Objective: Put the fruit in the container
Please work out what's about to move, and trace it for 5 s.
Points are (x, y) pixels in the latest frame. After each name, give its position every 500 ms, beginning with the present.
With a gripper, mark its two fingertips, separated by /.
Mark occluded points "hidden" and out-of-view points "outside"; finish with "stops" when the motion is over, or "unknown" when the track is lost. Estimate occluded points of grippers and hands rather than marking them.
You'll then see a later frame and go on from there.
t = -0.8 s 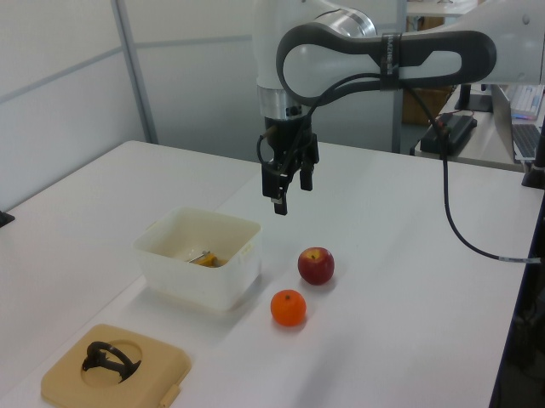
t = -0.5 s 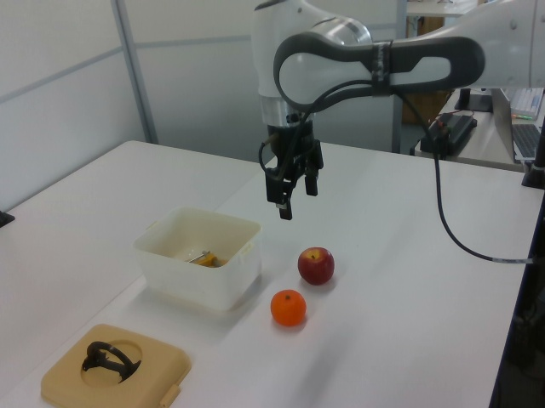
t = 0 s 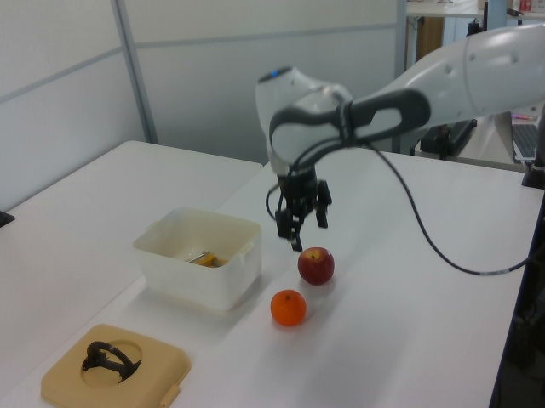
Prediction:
red apple: (316, 266) (321, 263) (326, 257) (323, 244) (322, 236) (338, 237) (361, 244) (371, 251) (376, 253) stops
gripper: (322, 227)/(298, 248) (331, 249)/(308, 272) (339, 243)/(316, 266) (336, 250)/(324, 263) (333, 222)/(312, 244) (336, 209)/(315, 232) (340, 224)/(320, 246) (352, 223)/(329, 243) (367, 234)/(350, 256) (380, 223)/(364, 244) (381, 226)/(366, 246)

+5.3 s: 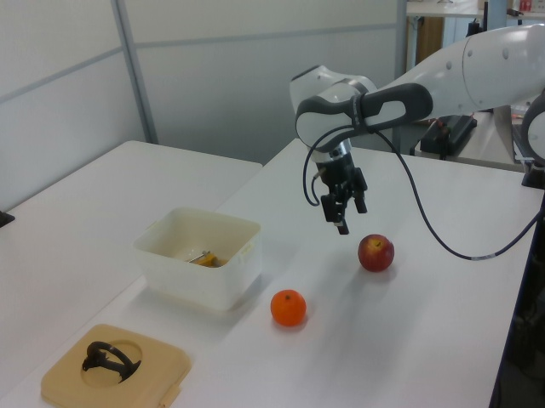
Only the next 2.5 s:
gripper: (362, 213)/(345, 233) (337, 213)/(316, 235) (321, 224)/(298, 248) (312, 214)/(288, 237) (303, 194)/(278, 216) (307, 172)/(281, 193)

